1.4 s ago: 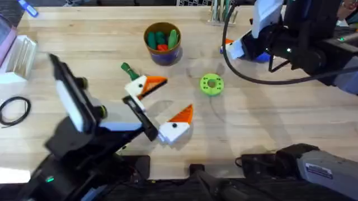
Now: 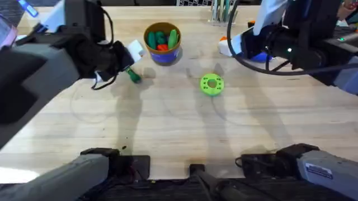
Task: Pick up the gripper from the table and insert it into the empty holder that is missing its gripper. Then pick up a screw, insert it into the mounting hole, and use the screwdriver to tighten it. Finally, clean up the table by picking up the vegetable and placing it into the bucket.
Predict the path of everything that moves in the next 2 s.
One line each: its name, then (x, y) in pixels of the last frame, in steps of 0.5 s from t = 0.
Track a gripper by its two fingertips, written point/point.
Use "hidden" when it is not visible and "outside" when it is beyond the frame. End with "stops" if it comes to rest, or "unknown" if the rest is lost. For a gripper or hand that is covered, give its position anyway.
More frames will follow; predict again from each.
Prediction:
green toy vegetable: (131, 73) (131, 73) (127, 47) (154, 8) (159, 31)
left gripper: (112, 76)/(141, 55) (129, 78)/(138, 71) (125, 50)/(133, 44) (151, 15)/(160, 13) (143, 22)/(170, 18)

